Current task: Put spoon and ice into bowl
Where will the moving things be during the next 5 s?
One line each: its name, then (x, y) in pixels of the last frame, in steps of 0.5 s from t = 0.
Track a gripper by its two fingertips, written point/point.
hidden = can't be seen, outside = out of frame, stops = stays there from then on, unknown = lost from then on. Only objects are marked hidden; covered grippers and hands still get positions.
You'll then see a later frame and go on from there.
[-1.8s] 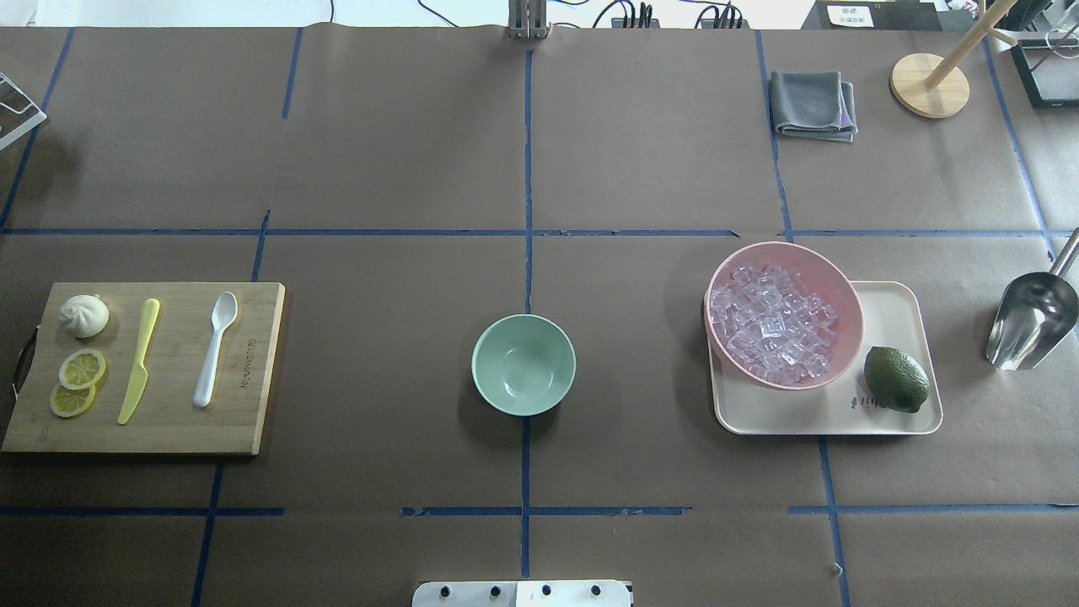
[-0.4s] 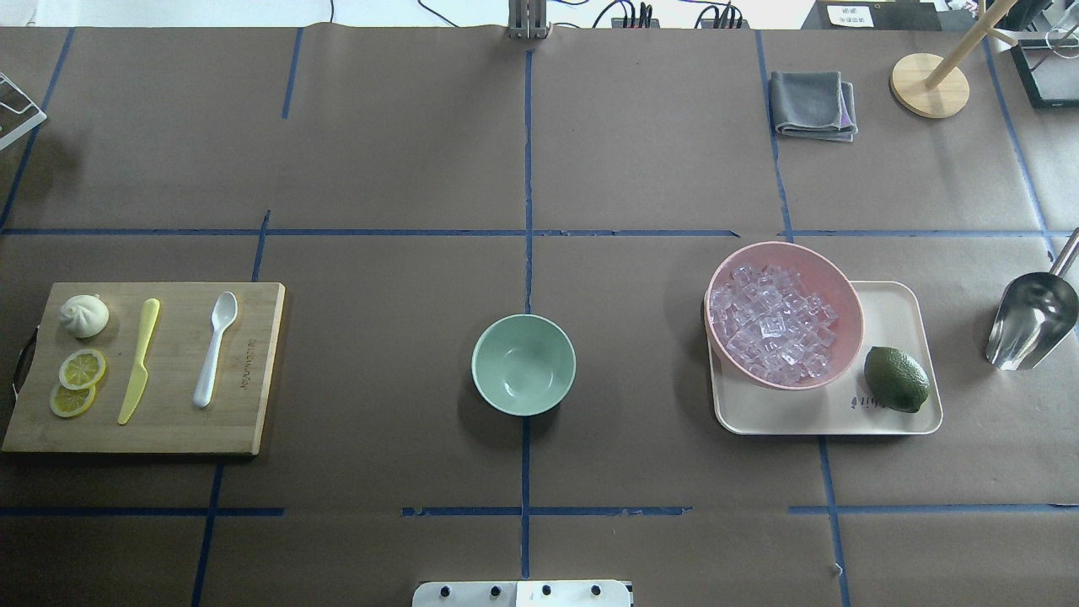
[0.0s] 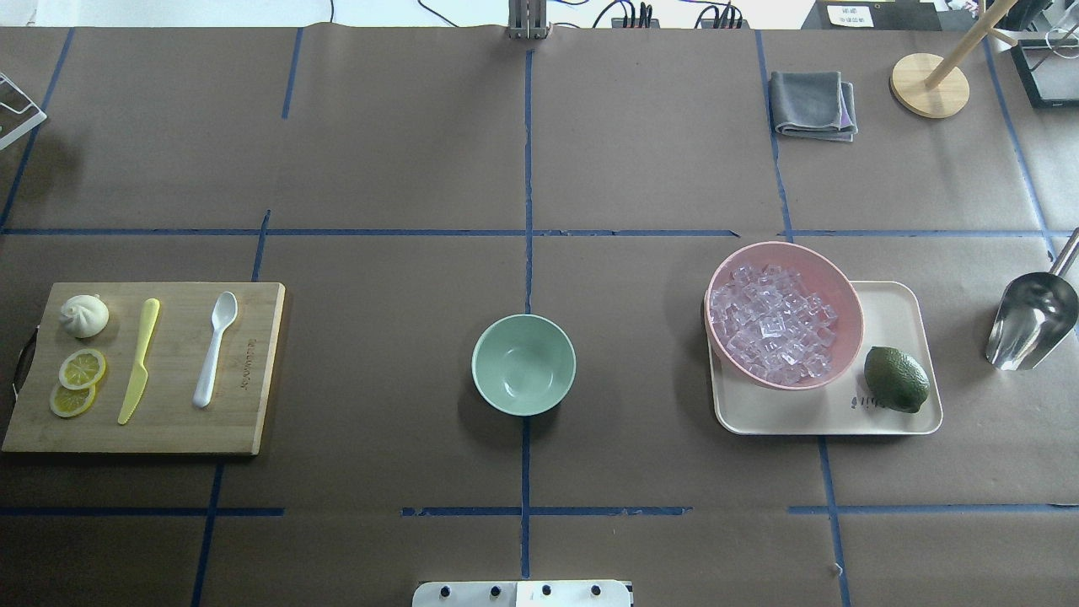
robot's left gripper: outside outside outside/(56, 254) (110, 294)/(176, 299) (155, 317)/(217, 324) (173, 332)/(234, 339) (181, 337)/(237, 343) (190, 339)/(234, 345) (196, 340)/(233, 344) (206, 341)/(226, 343) (212, 341)/(221, 342)

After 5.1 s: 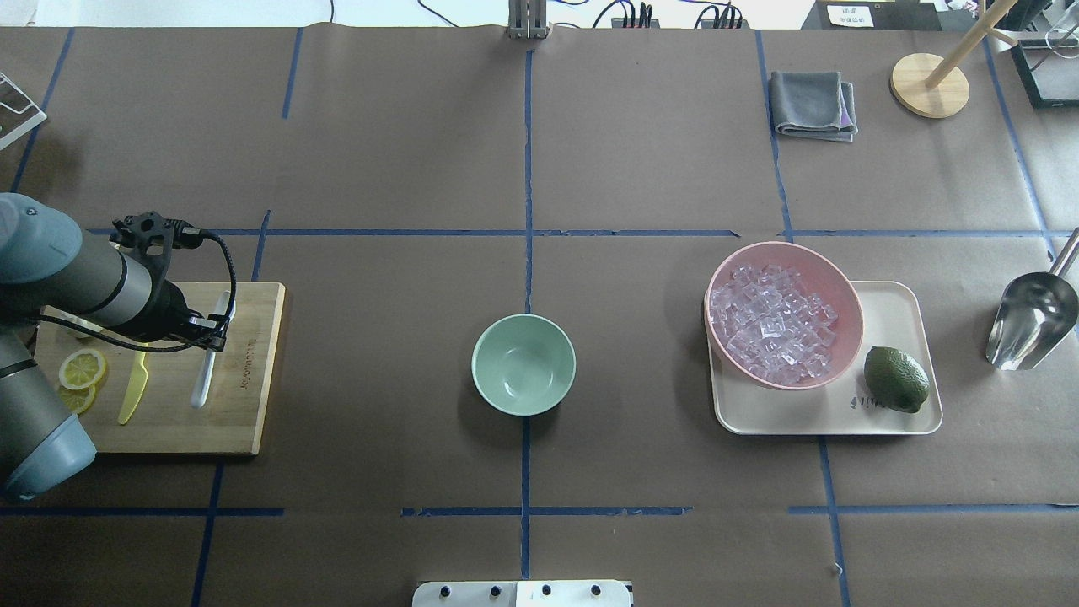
white plastic spoon: (211, 347) (239, 334) (348, 358) (444, 376) (487, 382) (504, 385) (521, 387) stops
robot's left gripper: (212, 341)/(222, 342) (230, 329)/(240, 330) (354, 352)/(365, 351) (446, 371)/(457, 370) (497, 370)/(508, 369) (515, 372)/(526, 370) (494, 369)/(554, 364) (444, 331)/(514, 330) (297, 289)/(369, 295) (135, 273)/(208, 285) (24, 256)/(98, 274)
robot's right gripper: outside outside outside outside (1046, 193)/outside (1003, 199)/(1069, 206) (988, 203)/(1055, 210) (933, 210)/(1000, 217) (849, 240)/(917, 244) (781, 288)/(846, 287) (759, 310)/(823, 306)

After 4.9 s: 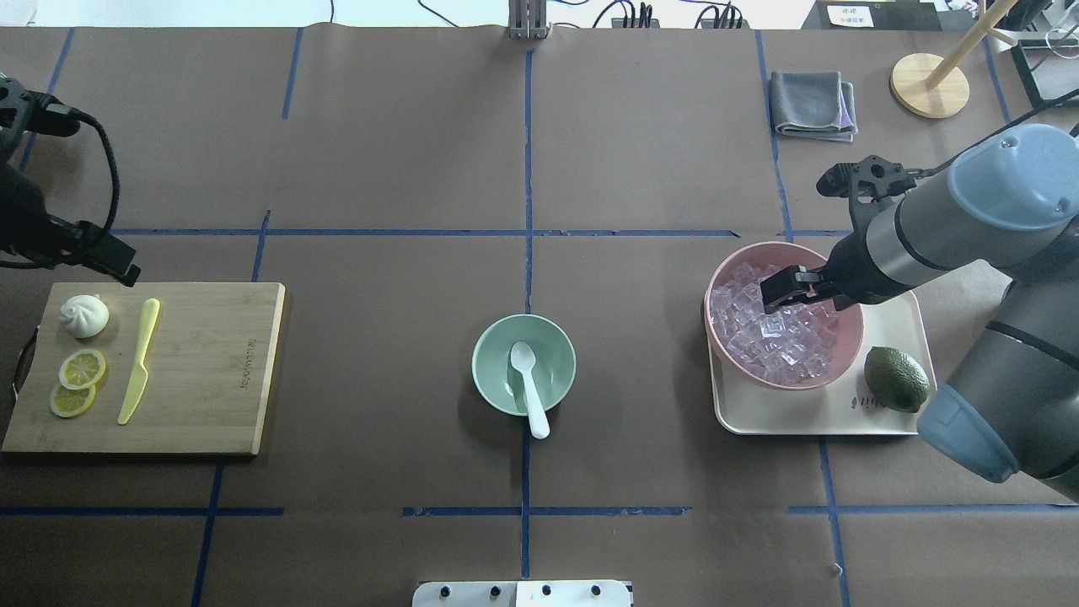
clear ice cube: (772, 325) (772, 325) (772, 325) (772, 325) (772, 325) (762, 320) (741, 312) (614, 320) (535, 343) (522, 353) (527, 359)
robot's left gripper: (30, 256)/(104, 274) (14, 257)/(87, 276) (13, 257)/(87, 276) (13, 257)/(87, 276) (13, 257)/(87, 276) (14, 257)/(87, 276) outside/(74, 275) outside outside outside outside
robot's right gripper: (762, 310)/(826, 307) (743, 314)/(804, 309) (743, 326)/(797, 322) (744, 335)/(794, 330) (748, 336)/(785, 333) (755, 332)/(773, 331) (720, 314)/(738, 313) (610, 318)/(630, 317) (529, 346)/(549, 344) (514, 348)/(539, 347) (498, 329)/(566, 325)

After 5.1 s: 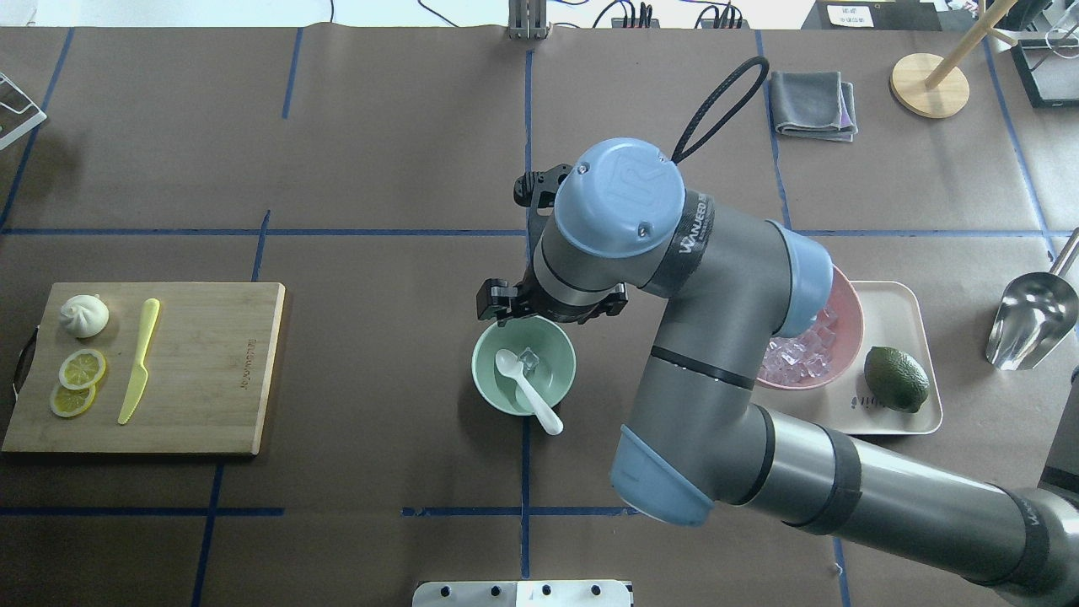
robot's right gripper: (506, 320)/(577, 317) (642, 248)/(718, 239) (857, 175)/(929, 156) outside outside outside outside stops

